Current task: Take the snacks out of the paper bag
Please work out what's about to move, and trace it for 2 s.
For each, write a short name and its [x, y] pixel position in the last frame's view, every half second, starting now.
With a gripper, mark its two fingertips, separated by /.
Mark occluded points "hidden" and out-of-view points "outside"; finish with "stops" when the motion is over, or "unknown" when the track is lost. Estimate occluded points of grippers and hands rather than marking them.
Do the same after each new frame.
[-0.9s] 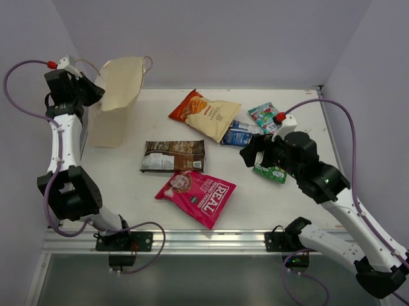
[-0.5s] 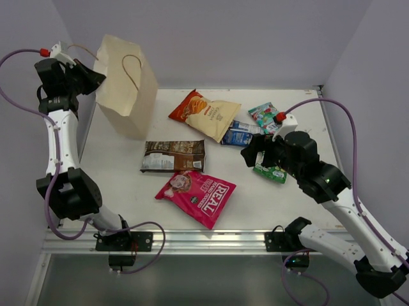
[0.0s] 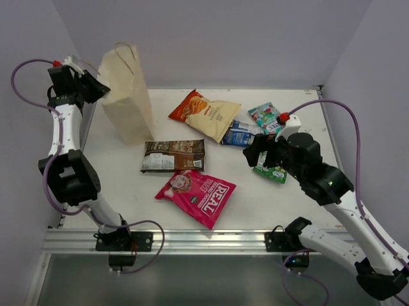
robot's left gripper: [107, 91]/[109, 89] [87, 96]/[106, 84] [77, 100]/[103, 91] [81, 117]/[110, 112] [74, 104]/[106, 100]
robot's right gripper: [246, 150]/[268, 146] [250, 149]/[273, 146] [278, 129]/[305, 127] [339, 120]/[374, 124] [360, 125]/[396, 131]

